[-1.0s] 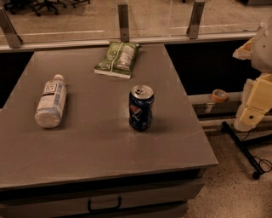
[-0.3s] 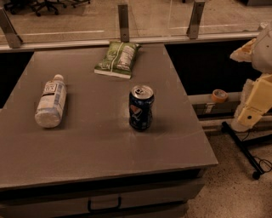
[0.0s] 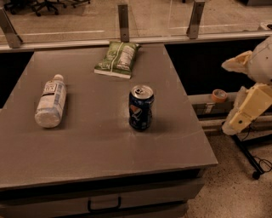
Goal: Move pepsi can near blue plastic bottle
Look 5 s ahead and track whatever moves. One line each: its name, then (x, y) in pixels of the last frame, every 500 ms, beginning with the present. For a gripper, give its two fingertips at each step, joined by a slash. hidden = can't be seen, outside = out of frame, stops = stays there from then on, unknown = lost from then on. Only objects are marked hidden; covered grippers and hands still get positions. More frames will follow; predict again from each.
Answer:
blue pepsi can: (141, 108) (141, 108) (141, 108) (141, 108) (141, 108) (140, 108) (137, 106) (132, 96) (125, 74) (105, 64) (83, 66)
robot gripper: (223, 65)/(226, 130) (198, 72)/(199, 132) (171, 68)/(170, 127) (154, 67)/(147, 124) (146, 72)/(135, 123) (137, 78)/(125, 124) (127, 82)/(117, 117) (119, 75)/(111, 100) (110, 52)/(104, 69) (89, 43)/(84, 59) (66, 44)/(60, 60)

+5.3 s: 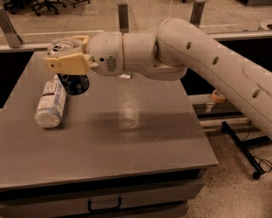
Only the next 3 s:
blue pepsi can: (68, 67) (68, 82) (66, 92) (64, 99) (66, 104) (72, 105) (72, 105)
robot gripper: (51, 44)/(45, 61) (52, 60)/(45, 76) (51, 71)/(44, 86) (50, 77)/(42, 94) (51, 81)/(42, 104) (73, 80)/(58, 118) (104, 87)/(87, 128)

